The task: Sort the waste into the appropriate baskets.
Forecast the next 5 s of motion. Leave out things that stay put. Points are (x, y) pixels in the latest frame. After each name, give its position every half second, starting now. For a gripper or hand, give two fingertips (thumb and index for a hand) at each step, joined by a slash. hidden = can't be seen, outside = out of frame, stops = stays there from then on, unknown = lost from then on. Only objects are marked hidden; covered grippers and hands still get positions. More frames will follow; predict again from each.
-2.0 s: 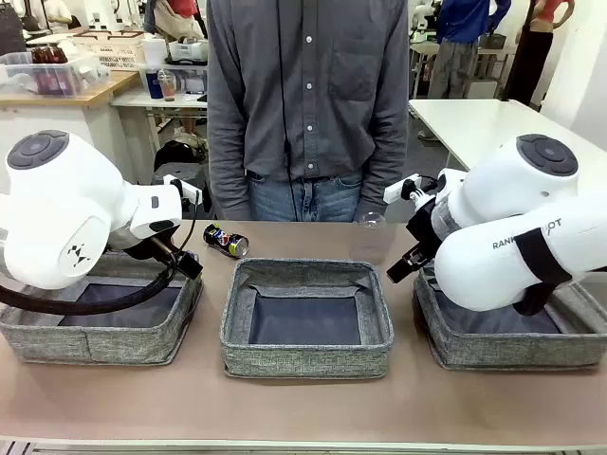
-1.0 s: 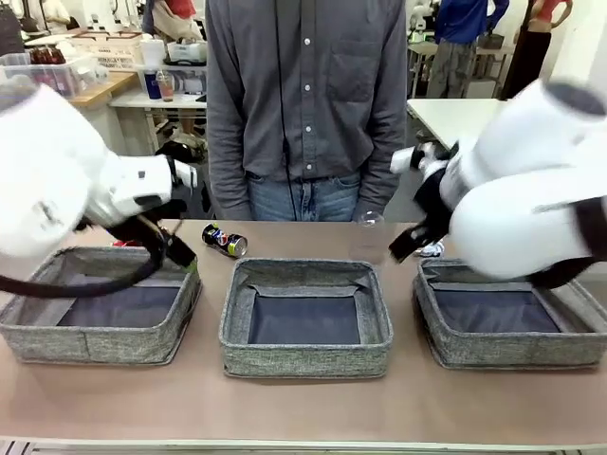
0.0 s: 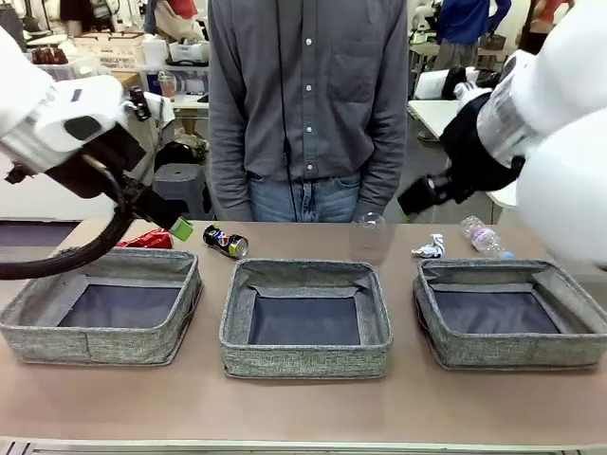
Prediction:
robot's left gripper: (191, 237)/(162, 219) (126, 181)/(146, 195) (103, 149)/(141, 184) (81, 130)/(127, 166) (84, 132)/(129, 168) (83, 132)/(128, 168) (83, 132)/(128, 168) (149, 194)/(148, 203) (148, 240)/(126, 232) (148, 239)/(128, 231) (132, 230)/(126, 207)
robot's right gripper: (451, 198)/(402, 209) (445, 163)/(419, 125) (457, 175)/(470, 126) (448, 177)/(455, 127) (454, 174)/(461, 123) stops

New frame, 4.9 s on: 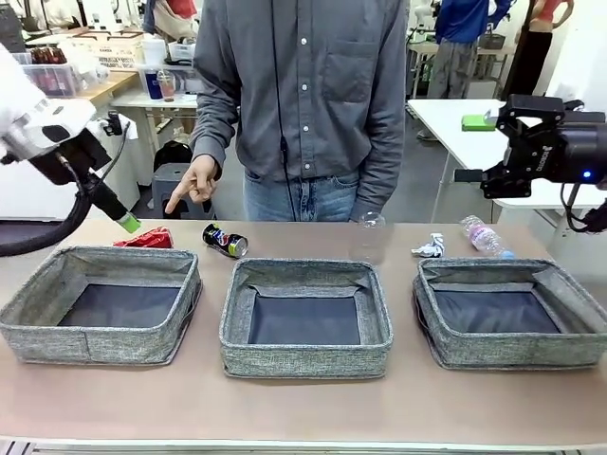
crushed red soda can: (145, 242) (145, 242) (145, 242) (145, 242) (145, 242) (145, 241) (144, 240) (146, 240) (147, 240) (134, 225) (121, 204)
hand on the left: (201, 193)/(168, 212) (202, 194)/(169, 213) (202, 194)/(170, 213) (202, 194)/(170, 213) (203, 194)/(171, 213) (203, 194)/(171, 213) (203, 194)/(171, 213) (204, 194)/(172, 213) (206, 193)/(173, 212) (213, 197)/(194, 214) (243, 219)/(233, 227)
robot's left gripper: (134, 231)/(123, 211) (136, 231)/(132, 207) (138, 237)/(132, 214) (134, 244)/(125, 223) (137, 252)/(128, 231) (140, 252)/(134, 237) (138, 251)/(135, 244) (138, 253)/(135, 242) (140, 253)/(136, 243) (127, 237)/(130, 223) (110, 216)/(119, 198)

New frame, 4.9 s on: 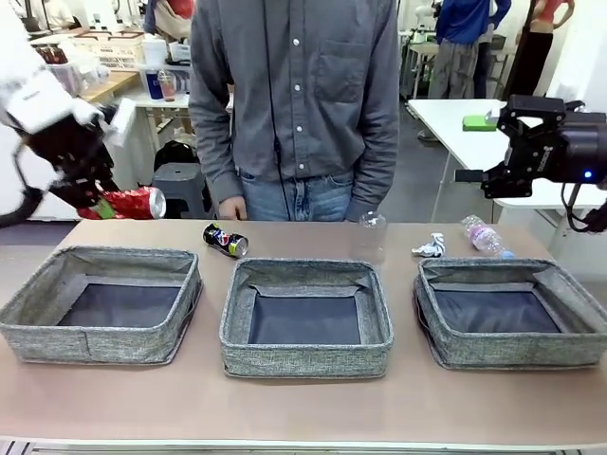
crushed red soda can: (121, 204) (120, 205) (145, 191) (156, 185) (156, 186) (177, 171) (277, 116) (254, 53) (274, 45) (294, 38) (307, 39)
robot's left gripper: (111, 217)/(119, 200) (109, 220)/(118, 201) (136, 205)/(139, 189) (139, 204)/(141, 188) (145, 202)/(146, 186) (181, 184)/(175, 172) (312, 127)/(285, 127) (272, 61)/(240, 58) (283, 59)/(250, 57) (354, 19)/(320, 34) (339, 34)/(304, 46)

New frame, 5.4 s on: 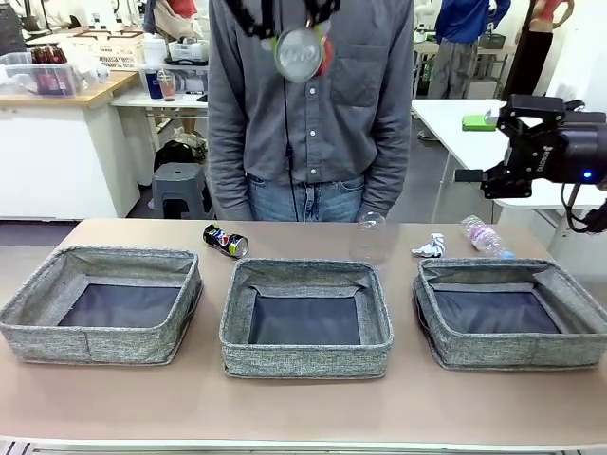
crushed red soda can: (303, 54) (303, 57) (303, 60) (303, 61) (303, 61) (302, 62) (279, 81) (196, 143) (155, 192) (115, 240) (112, 279)
hand on the left: outside outside (267, 187)/(268, 196) (222, 180)/(206, 187) (180, 179)/(145, 186) (187, 204)/(148, 223) (187, 204)/(148, 224) (188, 204)/(151, 224) stops
robot's left gripper: (333, 54)/(299, 64) (331, 67)/(297, 76) (332, 63)/(298, 71) (332, 63)/(299, 72) (332, 63)/(299, 72) (332, 63)/(299, 72) (306, 85)/(274, 88) (198, 167)/(169, 169) (124, 256)/(93, 262) (112, 275)/(83, 284) (119, 268)/(79, 281)

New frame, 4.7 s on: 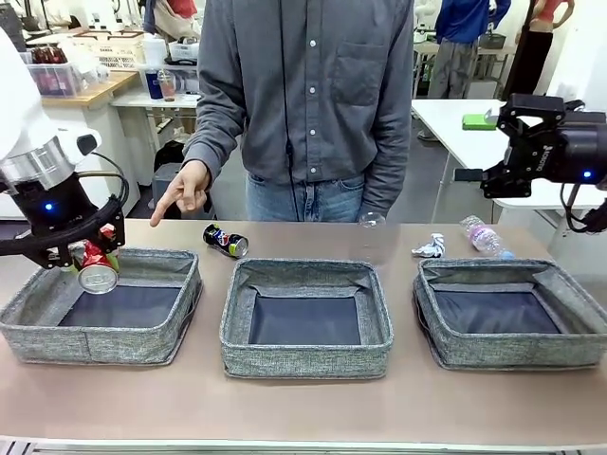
crushed red soda can: (99, 260) (121, 292) (129, 305) stops
hand on the left: (189, 205)/(153, 226) (190, 204)/(154, 224) (196, 198)/(167, 218) outside outside outside outside outside outside outside outside
hand on the right: outside outside outside outside (334, 231)/(340, 244) (337, 231)/(342, 244) (350, 232)/(355, 244) (360, 207)/(358, 216) (409, 198)/(428, 209) (431, 196)/(461, 209) (427, 196)/(456, 209)
robot's left gripper: (119, 268)/(77, 282) (124, 262)/(72, 280) (138, 248)/(80, 270) (175, 166)/(146, 209) (122, 95)/(137, 157) (142, 110)/(143, 166) stops
robot's right gripper: (453, 173)/(461, 123) (453, 173)/(461, 123) (453, 173)/(461, 123) (453, 174)/(461, 123) (453, 174)/(461, 123) (453, 174)/(461, 123) (453, 174)/(461, 123) (453, 174)/(461, 123) (453, 174)/(461, 123) (453, 174)/(461, 123) (472, 193)/(442, 175)

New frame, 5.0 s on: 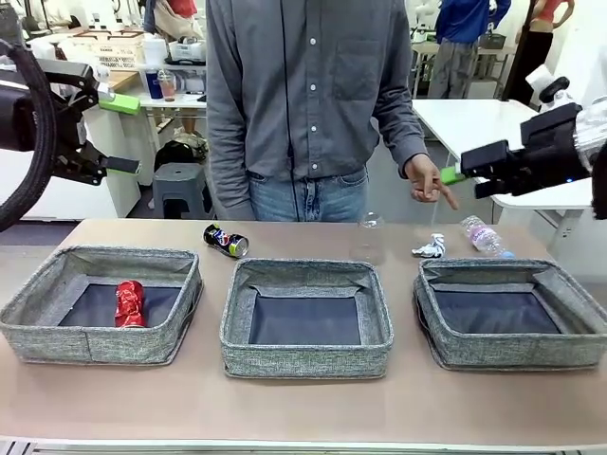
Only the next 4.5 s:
clear plastic bottle with blue cap: (486, 238) (486, 238) (486, 238) (486, 238) (486, 238) (486, 238) (484, 238) (483, 239) (483, 237) (493, 228)
robot's right gripper: (472, 193)/(442, 175) (552, 196)/(509, 210) (550, 206)/(508, 220) (554, 198)/(521, 205) (536, 207)/(505, 209) (505, 223)/(476, 225) (496, 230)/(469, 232) (481, 240)/(475, 240) (484, 237)/(474, 238) (487, 234)/(480, 235)

